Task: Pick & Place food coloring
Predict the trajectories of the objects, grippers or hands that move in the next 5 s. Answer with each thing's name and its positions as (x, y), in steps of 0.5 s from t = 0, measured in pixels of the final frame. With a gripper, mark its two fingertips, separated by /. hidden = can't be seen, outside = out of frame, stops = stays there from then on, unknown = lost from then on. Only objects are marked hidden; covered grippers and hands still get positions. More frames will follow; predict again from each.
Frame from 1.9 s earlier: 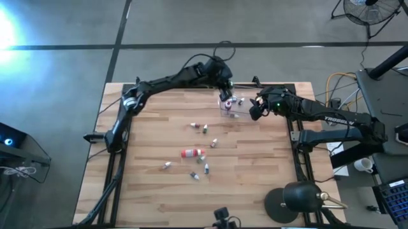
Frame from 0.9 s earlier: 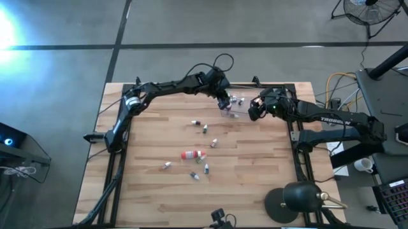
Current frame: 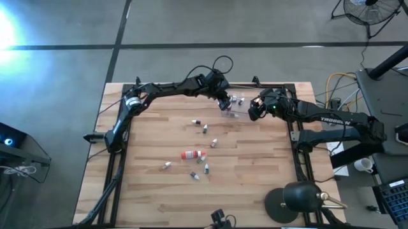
small black bottle: (196, 122) (196, 122) (196, 122) hidden hidden hidden hidden (243, 101) stops
robot's left gripper: (228, 93)/(230, 98) (222, 84)/(224, 89) (199, 119)/(198, 125) (198, 119)/(198, 125) (199, 121)/(199, 124) (215, 92)/(215, 94) (229, 75)/(232, 81) (200, 107)/(201, 113) (197, 142)/(195, 149) (201, 149)/(201, 155) (202, 149)/(202, 156)

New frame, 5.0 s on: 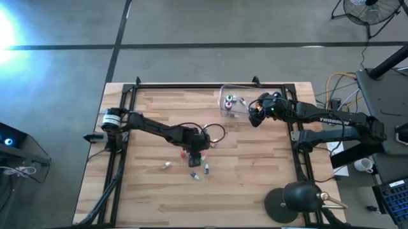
large red bottle: (193, 155) (194, 141) (209, 101) (216, 103) (225, 110) (235, 119) (243, 120) (249, 120) stops
robot's left gripper: (202, 149)/(202, 156) (202, 137)/(203, 141) (214, 93)/(216, 95) (225, 87)/(225, 90) (223, 101)/(224, 104) (239, 116)/(240, 120) (248, 119)/(249, 124) (254, 119)/(255, 123) stops
robot's right gripper: (251, 108)/(257, 103) (249, 107)/(255, 102) (248, 104)/(254, 99) (241, 110)/(245, 104) (241, 112)/(245, 107) (244, 119)/(248, 114) (249, 123)/(255, 121) stops

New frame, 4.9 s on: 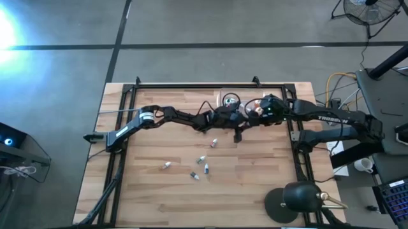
large red bottle: (249, 120) (250, 120) (250, 119) (251, 119) (251, 118) (251, 118) (253, 117) (253, 116) (250, 109) (247, 101) (246, 99)
robot's left gripper: (254, 121)/(254, 125) (256, 119)/(257, 123) (257, 120)/(258, 124) (257, 120)/(257, 124) (257, 120)/(257, 124) (254, 116)/(256, 120) (251, 114)/(254, 120) (243, 110)/(246, 117) (220, 108)/(225, 113) (202, 108)/(206, 112) (198, 111)/(202, 115)
robot's right gripper: (249, 122)/(255, 122) (251, 123)/(258, 123) (250, 123)/(256, 123) (251, 122)/(255, 122) (251, 123)/(255, 123) (251, 121)/(254, 121) (253, 122)/(257, 122) (259, 111)/(263, 109) (249, 97)/(251, 94) (245, 96)/(247, 93) (245, 94)/(250, 89)

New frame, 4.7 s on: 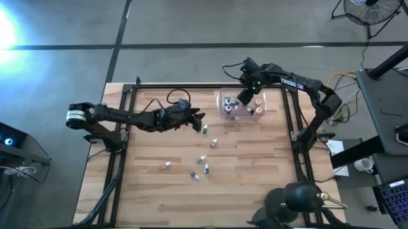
small dark green bottle: (205, 129) hidden hidden hidden hidden hidden hidden (237, 106) stops
robot's left gripper: (201, 108)/(205, 112) (196, 116)/(201, 119) (203, 125)/(208, 128) (205, 129)/(210, 132) (209, 127)/(210, 128) (233, 86)/(235, 88) (226, 94)/(229, 101) (193, 112)/(197, 118) (169, 124)/(173, 129) stops
robot's right gripper: (245, 97)/(248, 93) (246, 93)/(251, 88) (253, 96)/(259, 90) (259, 97)/(266, 92) (261, 99)/(268, 94) (263, 98)/(270, 93) (252, 113)/(255, 107) (232, 142)/(230, 134) (218, 147)/(214, 140) (217, 148)/(213, 141) (214, 145)/(214, 143)

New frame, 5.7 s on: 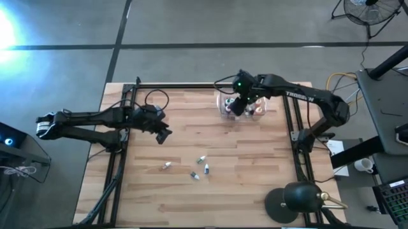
small orange bottle: (166, 165) (166, 165) (166, 165) hidden hidden hidden hidden hidden hidden (242, 117) hidden
robot's left gripper: (169, 126)/(173, 131) (160, 149)/(162, 154) (164, 159)/(167, 163) (169, 165)/(173, 169) (175, 161)/(175, 161) (213, 96)/(214, 97) (232, 91)/(236, 94) (205, 129)/(207, 136) (179, 148)/(182, 152) (172, 149)/(174, 152) (171, 150)/(173, 153)
robot's right gripper: (237, 104)/(240, 101) (235, 115)/(238, 107) (237, 116)/(240, 108) (238, 116)/(240, 107) (243, 109)/(246, 100) (252, 95)/(257, 87) (263, 88)/(270, 81) (244, 120)/(245, 112) (229, 147)/(225, 138) (209, 161)/(205, 153) (203, 163)/(200, 156)

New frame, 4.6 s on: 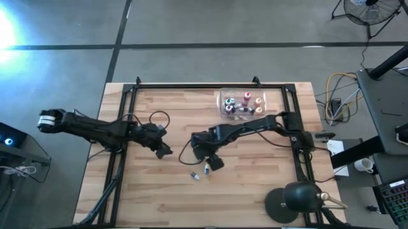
small green bottle: (201, 160) hidden hidden hidden (223, 111) stops
small teal bottle: (194, 176) (194, 176) (194, 176) (194, 176) (194, 176) (194, 176) (194, 176) hidden hidden (234, 98) (232, 104)
robot's left gripper: (172, 149)/(174, 152) (171, 150)/(173, 153) (171, 150)/(173, 154) (171, 149)/(173, 153) (184, 141)/(185, 146) (198, 162)/(195, 169) (201, 175)/(198, 182) (202, 173)/(201, 177) (225, 126)/(225, 128) (235, 83)/(239, 88) (221, 124)/(220, 131)
robot's right gripper: (206, 162)/(202, 153) (203, 162)/(200, 155) (201, 134)/(201, 131) (239, 106)/(241, 104) (244, 118)/(246, 114) (247, 138)/(249, 132) (252, 129)/(254, 123) (259, 124)/(262, 119) (261, 116)/(265, 111) (262, 110)/(266, 105) (253, 136)/(255, 129)

